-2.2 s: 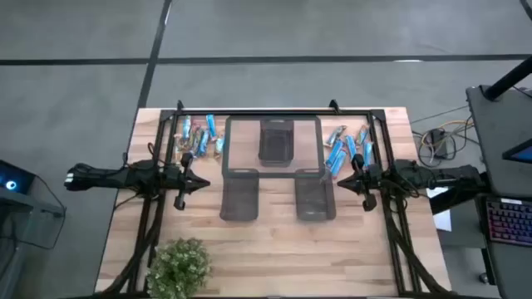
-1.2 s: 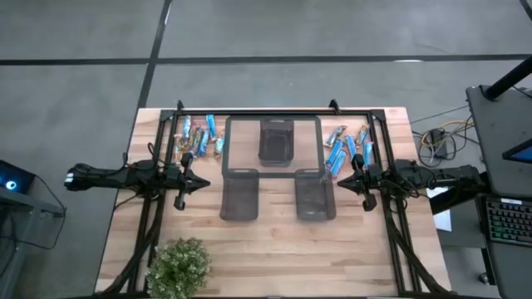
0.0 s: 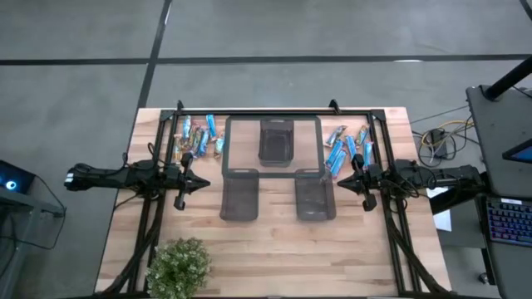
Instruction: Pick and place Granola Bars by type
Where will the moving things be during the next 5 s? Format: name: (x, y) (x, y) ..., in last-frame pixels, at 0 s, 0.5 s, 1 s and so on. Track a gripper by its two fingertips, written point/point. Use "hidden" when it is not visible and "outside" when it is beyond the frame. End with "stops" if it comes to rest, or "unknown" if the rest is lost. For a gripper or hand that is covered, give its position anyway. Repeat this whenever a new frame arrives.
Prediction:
robot's left gripper: (213, 187)/(213, 187) (213, 187)/(213, 187) (213, 187)/(213, 187) (212, 186)/(212, 186) (207, 177)/(207, 177) (202, 167)/(202, 167) (199, 158)/(199, 158) (198, 148)/(198, 148) (200, 147)/(200, 147) (196, 141)/(196, 141) (198, 130)/(199, 137)
robot's right gripper: (337, 184)/(337, 184) (337, 184)/(337, 184) (337, 184)/(337, 184) (338, 183)/(338, 183) (342, 169)/(342, 169) (350, 162)/(350, 162) (357, 152)/(357, 152) (365, 140)/(365, 140) (358, 137)/(358, 137) (359, 129)/(359, 129) (352, 135)/(352, 135)

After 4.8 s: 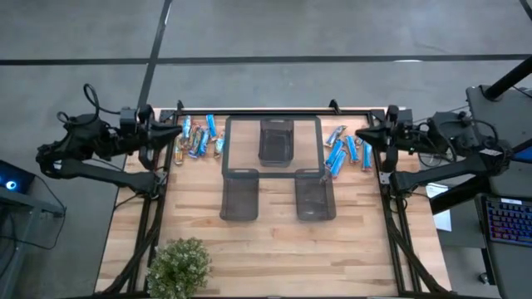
robot's left gripper: (197, 132)/(197, 134) (203, 128)/(206, 138) (195, 114)/(202, 124) (202, 113)/(210, 123) (207, 114)/(217, 121) (203, 105)/(212, 111) (202, 109)/(211, 116) (208, 120)/(217, 126) (211, 130)/(220, 135) (215, 138)/(224, 142) (217, 141)/(227, 144)

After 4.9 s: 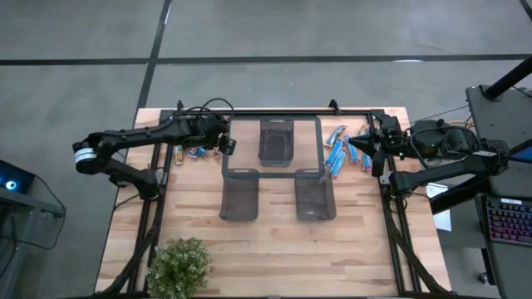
robot's left gripper: (216, 140)/(225, 143) (218, 145)/(228, 147) (216, 146)/(225, 149) (215, 144)/(225, 146) (213, 146)/(223, 147) (213, 149)/(222, 150) (212, 151)/(221, 152) stops

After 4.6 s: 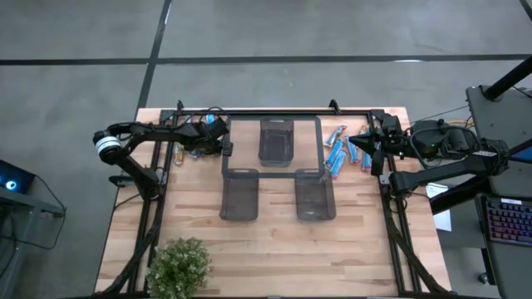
blue and gold granola bar: (219, 145) (223, 137) (227, 129) (239, 112) (254, 118) (271, 136) (285, 153) (295, 166) (309, 176) (312, 180) (312, 182)
robot's left gripper: (215, 152)/(219, 152) (215, 153)/(219, 153) (223, 138)/(226, 139) (236, 119)/(239, 119) (248, 125)/(251, 126) (268, 145)/(271, 147) (281, 161)/(283, 163) (291, 178)/(292, 180) (305, 185)/(307, 186) (309, 192)/(311, 191) (310, 192)/(312, 191)

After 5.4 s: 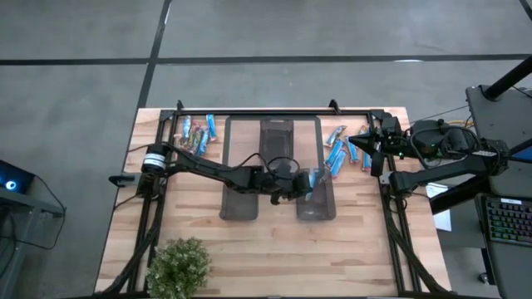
blue and gold granola bar: (311, 184) (310, 184) (311, 191) (313, 198) stops
robot's left gripper: (310, 192)/(312, 190) (309, 192)/(311, 190) (309, 193)/(311, 192) (308, 196)/(313, 194) (309, 196)/(316, 194) (314, 196)/(316, 195) (321, 191)/(321, 191) (304, 169)/(304, 169) (274, 148)/(274, 148) (241, 141)/(241, 141) (228, 138)/(228, 138)
robot's right gripper: (348, 139)/(348, 139) (348, 139)/(348, 139) (349, 139)/(349, 139) (349, 139)/(349, 139) (349, 139)/(349, 139) (349, 139)/(349, 139) (349, 139)/(349, 139) (348, 139)/(348, 139) (347, 140)/(347, 140) (344, 141)/(344, 141) (338, 143)/(338, 143)

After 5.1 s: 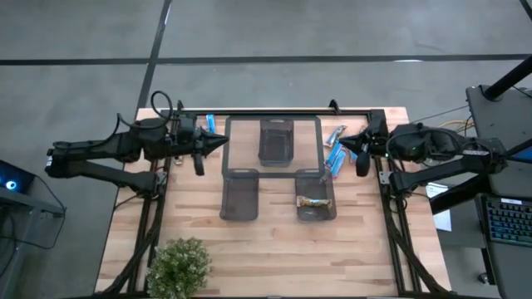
robot's right gripper: (339, 140)/(339, 140) (349, 123)/(349, 123) (346, 129)/(351, 125) (338, 135)/(347, 131) (344, 133)/(355, 131) (343, 133)/(354, 131) (335, 131)/(345, 131) (332, 129)/(343, 132) (330, 126)/(339, 130) (334, 126)/(343, 130) (333, 130)/(342, 135)

